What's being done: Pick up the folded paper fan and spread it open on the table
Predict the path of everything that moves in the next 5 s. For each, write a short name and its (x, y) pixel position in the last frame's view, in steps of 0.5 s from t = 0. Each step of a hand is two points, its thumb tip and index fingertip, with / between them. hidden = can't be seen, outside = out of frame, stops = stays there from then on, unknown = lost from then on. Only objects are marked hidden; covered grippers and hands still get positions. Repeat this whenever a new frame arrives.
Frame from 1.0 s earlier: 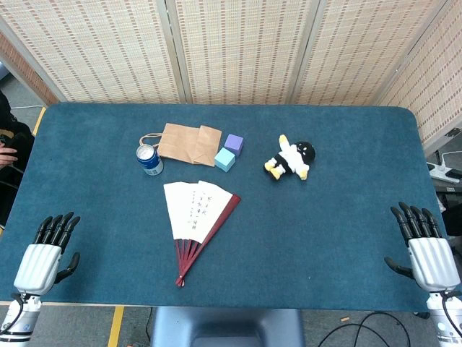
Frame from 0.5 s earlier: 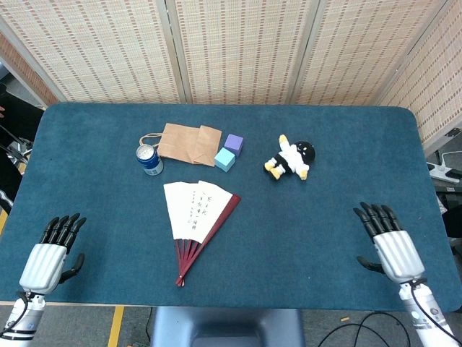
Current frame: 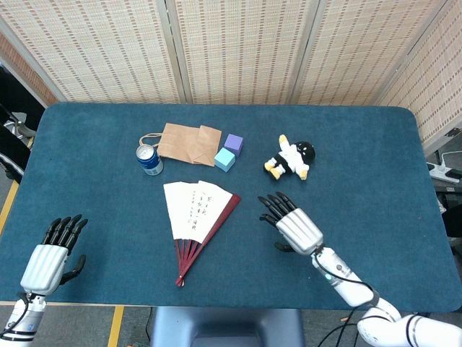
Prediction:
white paper fan with red ribs: (198, 219) (198, 219) (198, 219) (197, 218) (192, 213) (186, 210) (175, 207) (167, 209) (158, 210) (153, 208) (156, 202)
left robot hand: (84, 256)/(87, 220) (79, 254)/(81, 218) (78, 253)/(79, 217) (77, 253)/(78, 216) (80, 252)/(82, 218) (95, 252)/(100, 228) (119, 258)/(123, 218) (149, 227)/(137, 207) (151, 220)/(146, 198) (140, 214)/(139, 201) (124, 205)/(124, 193)
right robot hand: (275, 244)/(260, 218) (232, 242)/(217, 221) (213, 238)/(200, 224) (205, 235)/(193, 223) (200, 230)/(189, 214) (192, 220)/(180, 202) (179, 213)/(170, 193) (171, 211)/(165, 194) (165, 212)/(161, 196) (164, 212)/(160, 196) (169, 210)/(165, 194)

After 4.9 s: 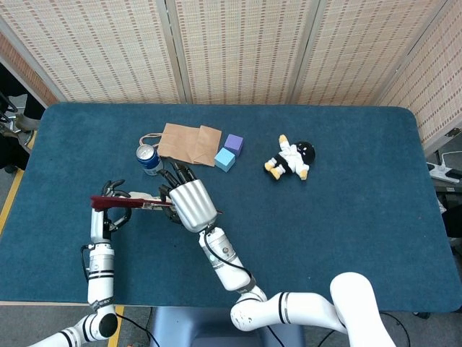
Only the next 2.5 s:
white paper fan with red ribs: (152, 203) (172, 196) (189, 205) (207, 219) (224, 223) (234, 234)
left robot hand: (129, 208)/(130, 196) (102, 193)/(103, 183) (105, 193)/(110, 181) (108, 207)/(103, 179) (105, 209)/(92, 180) (114, 238)/(111, 202)
right robot hand: (165, 210)/(161, 194) (188, 211)/(181, 193) (212, 228)/(201, 208) (229, 253)/(216, 237) (253, 259)/(234, 235) (276, 271)/(258, 250)

